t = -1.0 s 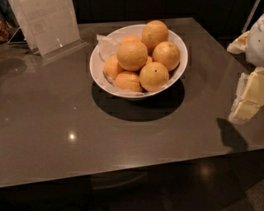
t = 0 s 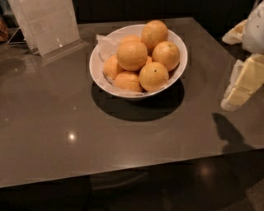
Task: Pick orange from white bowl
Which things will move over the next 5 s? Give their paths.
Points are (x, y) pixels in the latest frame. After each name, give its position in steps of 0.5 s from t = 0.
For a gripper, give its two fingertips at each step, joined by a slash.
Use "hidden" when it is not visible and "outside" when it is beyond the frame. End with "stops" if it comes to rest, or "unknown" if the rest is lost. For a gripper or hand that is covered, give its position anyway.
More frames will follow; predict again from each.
robot gripper: (227, 108)/(224, 40) (209, 85)/(205, 27) (194, 74)/(191, 20) (181, 69)/(178, 19) (167, 68)/(162, 21) (153, 64)/(147, 20) (146, 62)/(140, 21) (143, 62)/(137, 24) (139, 61)/(134, 27) (133, 61)/(130, 31) (131, 63)/(128, 36)

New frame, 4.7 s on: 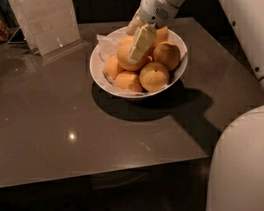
large orange: (132, 55) (132, 55) (132, 55) (132, 55) (132, 55) (132, 55) (132, 55) (134, 54) (139, 51) (146, 47) (153, 42)
robot gripper: (132, 62)/(128, 33) (131, 64)/(129, 37) (130, 67)/(130, 40) (130, 69)/(130, 42) (130, 68)/(130, 43) (130, 68)/(130, 42) (130, 67)/(131, 42) (132, 66)/(133, 41) (138, 63)/(139, 36) (145, 59)/(146, 31) (153, 56)/(150, 24)

